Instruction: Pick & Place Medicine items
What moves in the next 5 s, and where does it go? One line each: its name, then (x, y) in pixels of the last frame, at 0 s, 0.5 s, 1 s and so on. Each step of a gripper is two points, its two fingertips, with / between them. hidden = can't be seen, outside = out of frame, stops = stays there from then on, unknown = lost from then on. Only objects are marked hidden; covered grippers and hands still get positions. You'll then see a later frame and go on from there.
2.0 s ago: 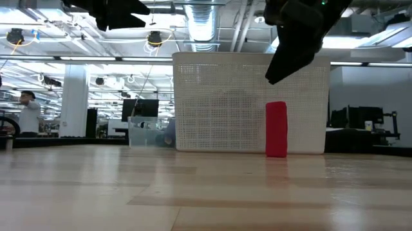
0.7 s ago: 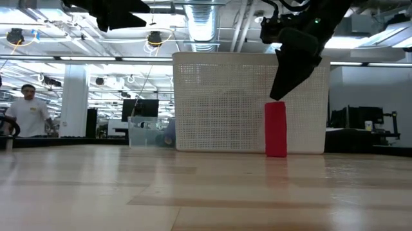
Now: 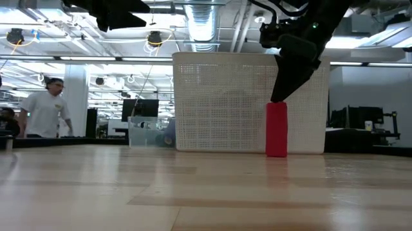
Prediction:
red bandage roll: (276, 129) (279, 130) (267, 97) (240, 25) (201, 2) hidden hidden hidden (95, 56) (112, 71) (140, 96)
robot's left gripper: (146, 24)/(150, 12) (146, 24)/(150, 12) (145, 22)/(146, 7) outside outside outside outside outside (84, 52)/(87, 47) (131, 75)/(135, 71) (153, 107)/(157, 103)
robot's right gripper: (273, 99)/(276, 100) (278, 106)/(280, 106) (275, 90)/(275, 90) outside outside outside outside outside outside outside/(321, 9) outside/(337, 11)

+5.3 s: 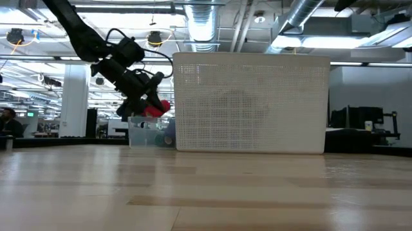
red bandage roll: (155, 109) (152, 137) stops
robot's left gripper: (159, 114)/(164, 110) (156, 117)/(165, 110) (157, 87)/(158, 77) (136, 36)/(133, 24) (124, 35)/(121, 30) (110, 47)/(109, 44) (102, 56)/(100, 54) (104, 64)/(102, 62) (104, 71)/(102, 69) stops
robot's right gripper: outside/(338, 11) outside/(339, 12) outside/(344, 10) outside/(349, 2) outside outside outside outside outside outside outside/(300, 9)

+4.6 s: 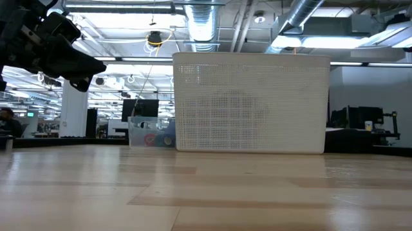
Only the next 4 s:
robot's right gripper: outside (323, 9)/(306, 24) (339, 33)/(322, 45) (336, 48)/(321, 56) stops

